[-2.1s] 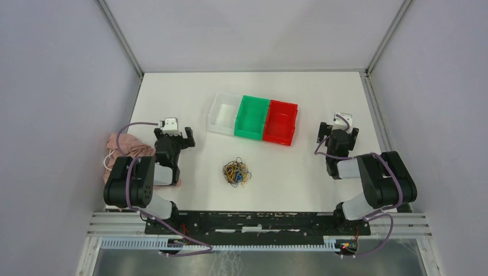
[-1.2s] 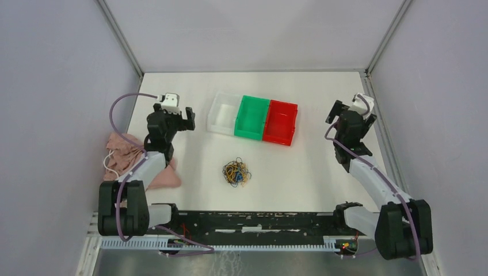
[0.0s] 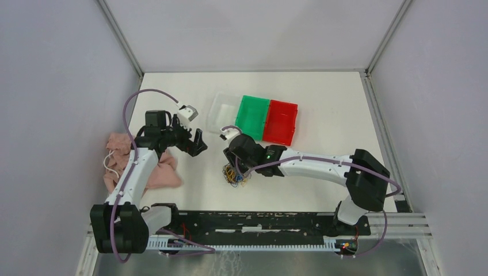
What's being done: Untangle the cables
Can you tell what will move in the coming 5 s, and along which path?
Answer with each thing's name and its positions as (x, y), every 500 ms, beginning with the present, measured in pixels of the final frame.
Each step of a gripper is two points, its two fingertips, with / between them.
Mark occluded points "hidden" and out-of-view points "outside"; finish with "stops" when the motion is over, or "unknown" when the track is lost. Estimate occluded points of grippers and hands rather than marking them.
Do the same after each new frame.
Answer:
tangled multicoloured cable bundle: (236, 172) (236, 172) (236, 172) (235, 173) (225, 173) (215, 171) (209, 168) (209, 169) (211, 174) (211, 171) (209, 168)
thin dark brown cable: (236, 171) (236, 171) (236, 171) (234, 171) (224, 170) (215, 169) (209, 166) (209, 166) (210, 170) (210, 167) (208, 164)
robot's left gripper: (192, 136)/(206, 147) (193, 137)/(207, 148) (193, 136)/(207, 147) (196, 134)/(209, 147) (202, 142)/(212, 159) (206, 147)/(214, 162) (209, 147)/(211, 149) (210, 145)/(214, 152) (213, 148)/(213, 148) (213, 146)/(213, 146) (212, 142)/(212, 142)
robot's right gripper: (232, 165)/(237, 161) (235, 161)/(240, 157) (237, 162)/(239, 161) (232, 158)/(232, 158) (216, 156)/(216, 156) (207, 158)/(207, 158) (201, 156)/(201, 156) (201, 158)/(201, 158) (200, 159)/(201, 158) (224, 148)/(232, 142) (214, 152)/(227, 146)

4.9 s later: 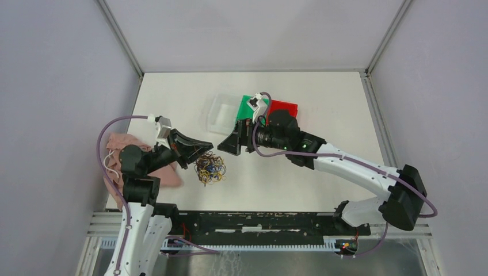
tangled multicoloured cable bundle: (210, 168) (204, 168) (200, 160) (210, 158) (221, 159) (229, 162) (227, 173) (224, 181) (222, 185) (223, 186) (241, 188)
thin dark brown cable: (209, 164) (204, 165) (200, 157) (200, 146) (198, 134) (193, 121) (172, 105) (173, 96) (178, 89) (169, 85) (113, 51)
robot's left gripper: (212, 143)/(212, 143) (212, 139)/(212, 139) (209, 133)/(209, 133) (208, 126)/(208, 126) (201, 108)/(201, 108) (185, 69)/(185, 69) outside outside outside outside outside
robot's right gripper: (218, 147)/(232, 142) (202, 159)/(215, 151) (197, 149)/(212, 143) (213, 151)/(230, 148) (229, 165)/(245, 162) (234, 166)/(247, 164) (238, 167)/(251, 165) (240, 165)/(257, 159) (204, 170)/(218, 154) (206, 177)/(218, 167) (239, 172)/(250, 167)

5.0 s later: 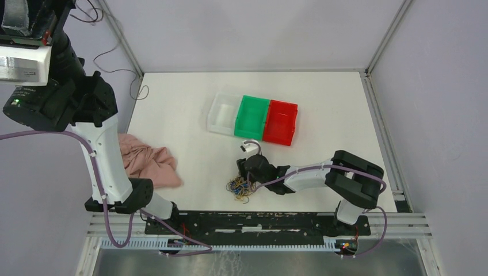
thin dark brown cable: (113, 50) (161, 72) (197, 86) (205, 91) (215, 93) (214, 93) (220, 70) (220, 87) (219, 99) (219, 111) (220, 120)
clear plastic bin: (224, 114) (224, 114) (224, 114) (224, 114) (223, 116) (222, 125) (220, 127) stops
green plastic bin: (252, 117) (252, 117) (252, 117) (251, 118) (251, 119) (252, 123) (250, 126) (251, 129) stops
robot's left gripper: outside outside (186, 22)/(186, 22) (208, 28)/(208, 28) (213, 22)/(213, 22) (216, 16)/(216, 16) (219, 5)/(219, 5) (224, 22)/(224, 22) (222, 34)/(222, 34) (223, 67)/(223, 67) (226, 88)/(226, 88)
robot's right gripper: (240, 172)/(251, 167) (229, 149)/(248, 138) (226, 129)/(245, 120) (257, 115)/(277, 112) (260, 116)/(275, 115) (265, 121)/(269, 120) (263, 125)/(267, 125) (265, 129)/(269, 129) stops

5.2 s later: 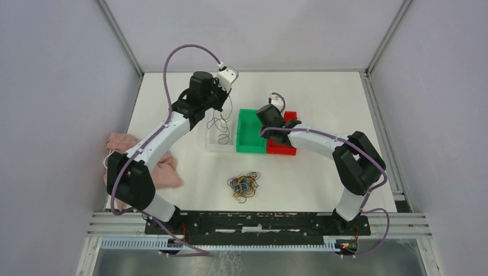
thin dark brown cable: (221, 124) (223, 131) (222, 133) stops
robot's left gripper: (226, 97)/(226, 97) (228, 110)/(228, 110) (224, 110)/(231, 116) (219, 105)/(231, 119) (193, 133)/(201, 145) (199, 130)/(204, 138) (206, 134)/(207, 134) (203, 128)/(209, 137) (200, 127)/(206, 138) (205, 129)/(205, 129) (221, 131)/(221, 131)

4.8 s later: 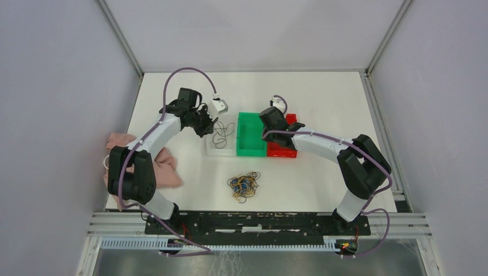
thin dark brown cable: (222, 134) (225, 136) (223, 140) (225, 139) (228, 140) (228, 138) (228, 130) stops
robot's left gripper: (213, 132)/(213, 132) (224, 131)/(224, 131) (220, 128)/(228, 137) (221, 106)/(234, 121) (210, 146)/(220, 162) (204, 149)/(215, 164) (204, 131)/(217, 144) (203, 133)/(216, 148) stops
robot's right gripper: (264, 135)/(269, 135) (264, 135)/(268, 135) (264, 135)/(268, 135) (266, 137)/(270, 137) (262, 138)/(272, 139) (262, 142)/(267, 141) (262, 136)/(267, 135) (257, 147)/(267, 145) (257, 176)/(264, 175) (255, 174)/(260, 173) (255, 177)/(259, 177)

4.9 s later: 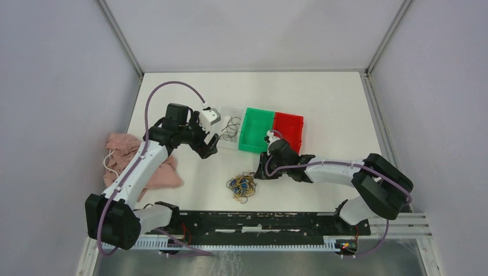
tangled multicoloured cable bundle: (242, 186) (241, 186) (241, 186) (240, 186) (240, 185) (239, 186) (235, 184) (233, 177) stops
robot's left gripper: (205, 136)/(217, 151) (205, 135)/(217, 150) (206, 134)/(218, 149) (206, 134)/(218, 149) (206, 134)/(218, 149) (208, 134)/(219, 149) (209, 134)/(220, 150) (216, 146)/(223, 161) (222, 162)/(224, 167) (224, 163)/(224, 163) (218, 161)/(218, 161)
robot's right gripper: (255, 176)/(259, 176) (252, 175)/(256, 175) (248, 173)/(252, 173) (248, 170)/(251, 170) (241, 171)/(244, 171) (239, 173)/(246, 172) (233, 173)/(233, 173) (230, 159)/(230, 159) (228, 162)/(228, 162) (227, 162)/(227, 162) (232, 162)/(232, 162)

